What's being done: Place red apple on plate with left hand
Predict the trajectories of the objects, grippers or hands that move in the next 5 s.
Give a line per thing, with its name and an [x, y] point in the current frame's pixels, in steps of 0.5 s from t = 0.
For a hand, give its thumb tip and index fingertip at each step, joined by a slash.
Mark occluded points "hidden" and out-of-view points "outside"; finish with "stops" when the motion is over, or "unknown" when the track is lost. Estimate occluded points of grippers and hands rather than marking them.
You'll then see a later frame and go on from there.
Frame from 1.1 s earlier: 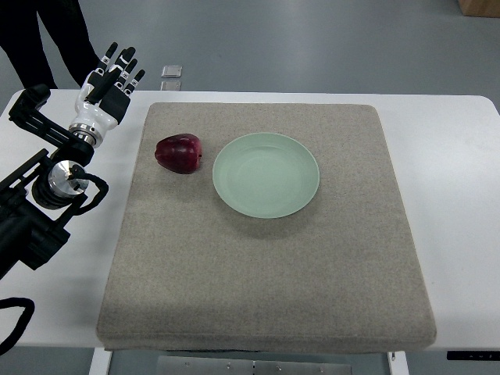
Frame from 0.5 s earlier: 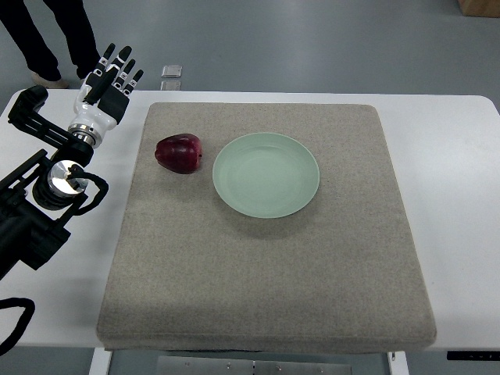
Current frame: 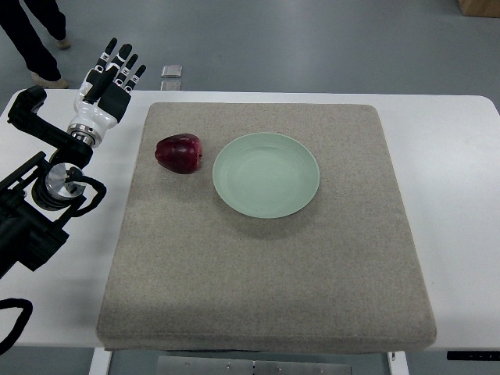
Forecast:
black and white robot hand: [129, 45]/[115, 39] [131, 46]/[116, 40] [137, 45]/[120, 37] [149, 41]/[128, 20] [187, 72]/[174, 12] [207, 118]/[212, 50] [201, 134]/[214, 70] [190, 149]/[210, 91] [185, 161]/[208, 106] [174, 170]/[198, 117] [175, 173]/[199, 126]

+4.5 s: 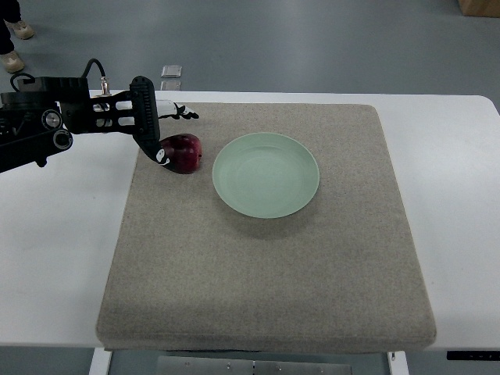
red apple: [179, 153] [179, 153] [179, 154] [180, 160] [186, 141] [231, 151] [272, 166] [268, 172] [264, 177] [263, 177] [261, 181]
black and white robot hand: [174, 170]/[198, 116] [175, 173]/[199, 125] [175, 176]/[199, 134] [179, 183]/[200, 147] [186, 166]/[206, 128] [228, 175]/[254, 138] [265, 190]/[296, 153] [262, 196]/[291, 161] [258, 199]/[289, 162] [257, 183]/[295, 131] [248, 115]/[264, 61]

